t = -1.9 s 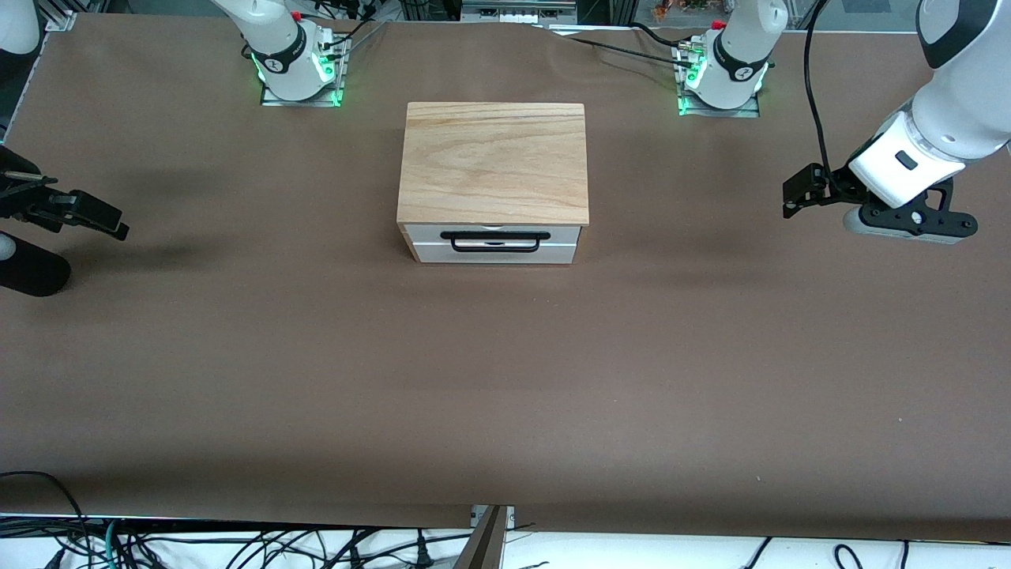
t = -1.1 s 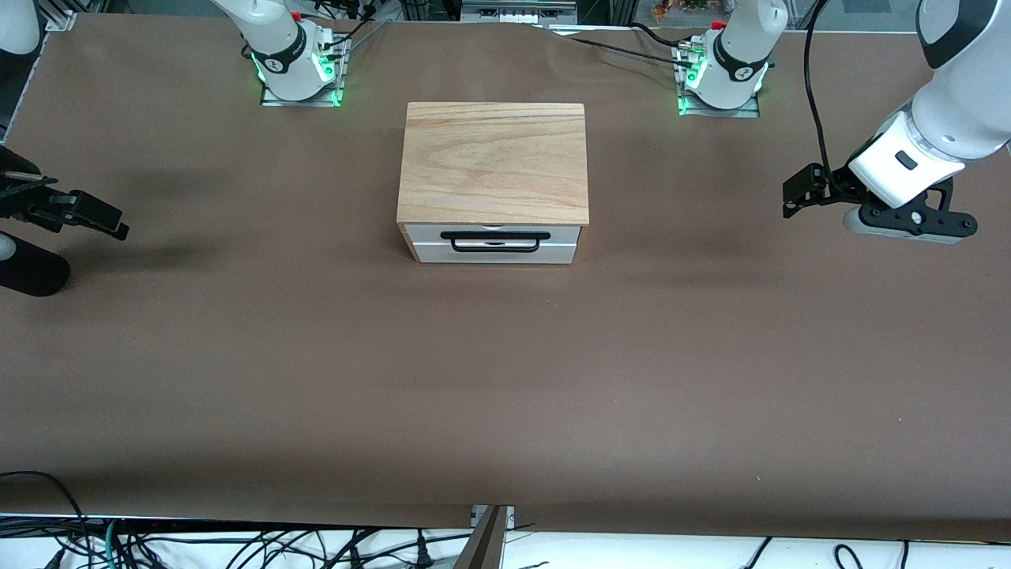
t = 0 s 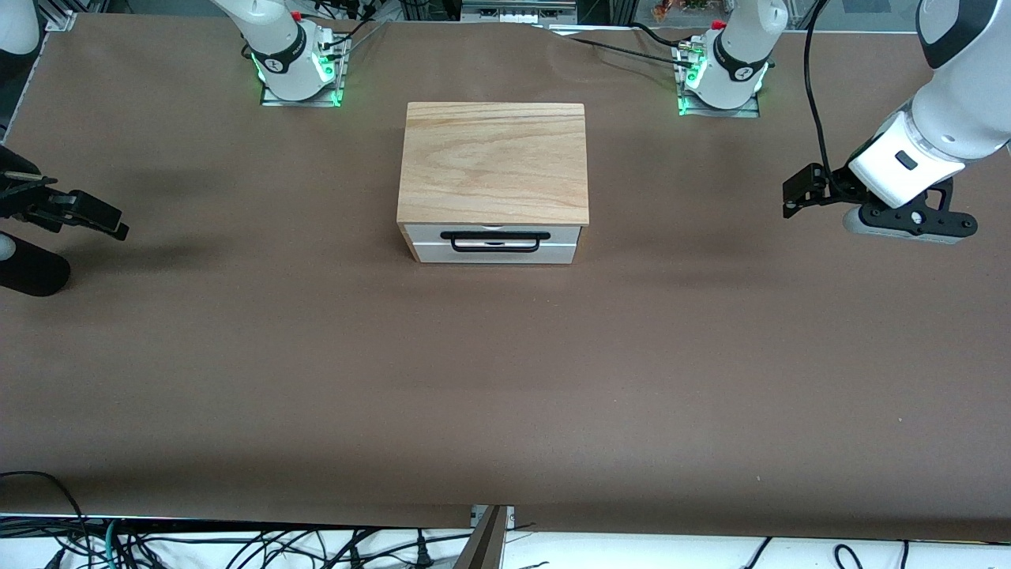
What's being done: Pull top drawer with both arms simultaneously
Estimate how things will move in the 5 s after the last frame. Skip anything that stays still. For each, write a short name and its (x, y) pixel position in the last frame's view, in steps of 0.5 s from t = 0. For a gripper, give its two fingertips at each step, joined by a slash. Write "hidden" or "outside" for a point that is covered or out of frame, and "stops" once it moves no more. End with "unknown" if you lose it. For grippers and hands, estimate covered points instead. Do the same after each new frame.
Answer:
robot's left gripper: (787, 212)/(846, 219) (787, 212)/(846, 219) (786, 212)/(846, 219) (775, 210)/(834, 218) (723, 208)/(773, 219) (645, 226)/(682, 234) (568, 244)/(594, 254) (533, 252)/(547, 264) (530, 257)/(539, 278) (520, 248)/(526, 266) (515, 242)/(517, 252)
robot's right gripper: (63, 227)/(122, 234) (63, 227)/(122, 234) (63, 227)/(122, 234) (64, 228)/(122, 235) (107, 248)/(161, 254) (224, 271)/(260, 272) (295, 292)/(306, 285) (344, 304)/(343, 289) (383, 305)/(377, 285) (428, 282)/(420, 262) (452, 260)/(442, 243)

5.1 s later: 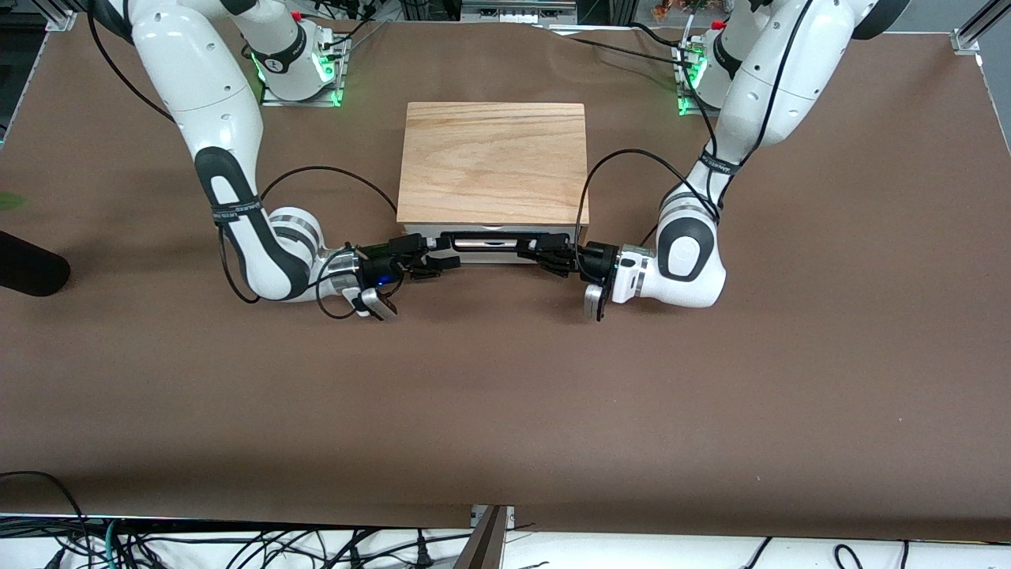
white-fronted wooden drawer with black handle: (493, 180) (493, 180) (493, 180) (493, 180) (493, 180) (493, 181) (493, 184) (493, 189) (493, 201) (493, 216) (491, 228)
robot's left gripper: (516, 244)/(518, 251) (520, 247)/(520, 251) (520, 247)/(520, 251) (520, 247)/(520, 251) (520, 247)/(520, 251) (520, 247)/(521, 251) (520, 249)/(521, 253) (521, 256)/(521, 260) (520, 271)/(521, 275) (519, 289)/(520, 293) (517, 302)/(518, 305)
robot's right gripper: (461, 258)/(452, 240) (466, 257)/(458, 239) (468, 251)/(465, 241) (470, 250)/(466, 241) (471, 245)/(470, 241) (471, 245)/(470, 241) (471, 248)/(470, 244) (471, 255)/(470, 252) (470, 270)/(469, 267) (469, 288)/(468, 285) (466, 300)/(465, 297)

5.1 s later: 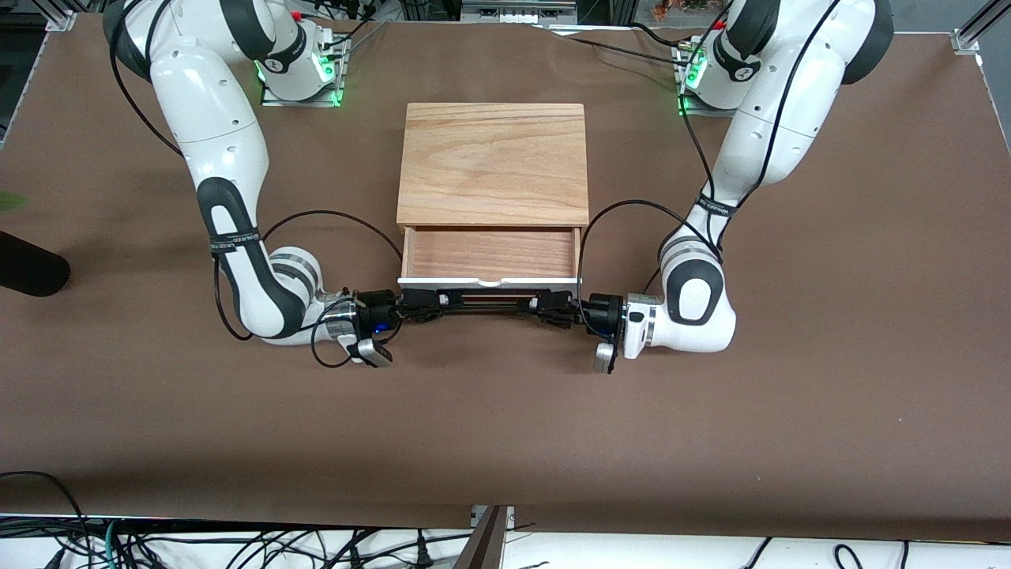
robot's left gripper: (517, 303)/(518, 306) (517, 306)/(518, 311) (522, 302)/(526, 316) (522, 302)/(526, 316) (522, 302)/(526, 316) (523, 303)/(526, 317) (548, 307)/(552, 322) (563, 300)/(571, 319) (618, 300)/(643, 325) (679, 294)/(717, 318) (728, 271)/(781, 294)
robot's right gripper: (466, 301)/(465, 298) (463, 312)/(462, 310) (429, 354)/(426, 348) (422, 358)/(417, 347) (405, 365)/(402, 356) (395, 364)/(394, 356) (390, 364)/(391, 356) (370, 359)/(382, 353) (318, 346)/(345, 342) (250, 320)/(288, 319) (185, 307)/(234, 305)

